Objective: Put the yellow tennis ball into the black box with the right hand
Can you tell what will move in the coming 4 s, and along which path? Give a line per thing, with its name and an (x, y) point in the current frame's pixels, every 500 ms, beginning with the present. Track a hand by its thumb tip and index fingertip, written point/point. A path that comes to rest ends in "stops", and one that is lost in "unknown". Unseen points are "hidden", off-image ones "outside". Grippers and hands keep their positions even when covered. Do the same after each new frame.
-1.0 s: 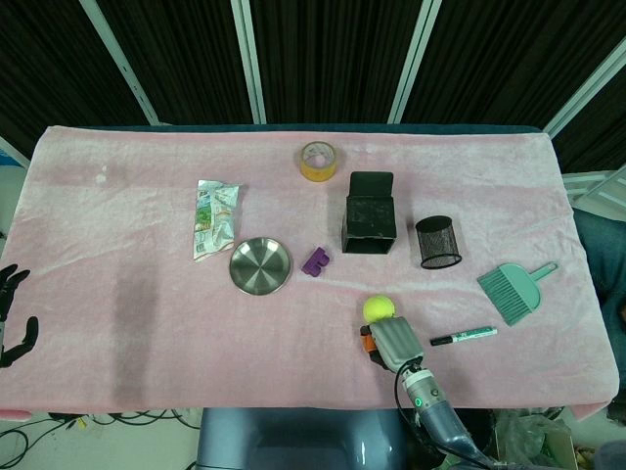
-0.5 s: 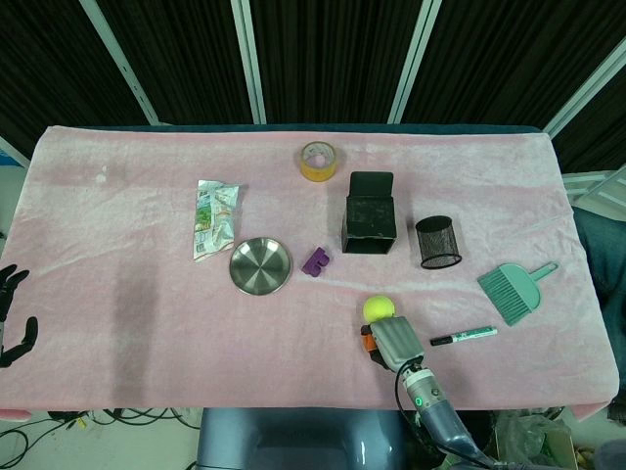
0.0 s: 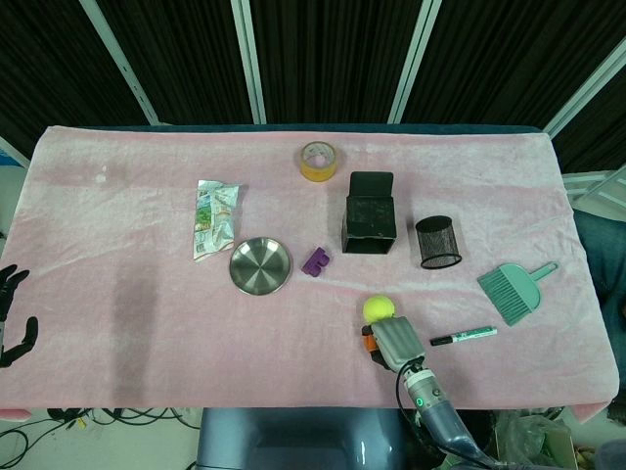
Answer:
yellow tennis ball: (379, 310) (373, 299) (364, 285) (360, 265) (367, 245) (371, 233) hidden (374, 228) (374, 228)
right robot hand: (368, 336)/(376, 340) (363, 325)/(371, 329) (355, 309)/(363, 313) (356, 287)/(364, 291) (356, 265)/(364, 270) (361, 255)/(369, 259) (362, 249)/(370, 255) (362, 273)/(369, 278) (403, 325)/(401, 261)

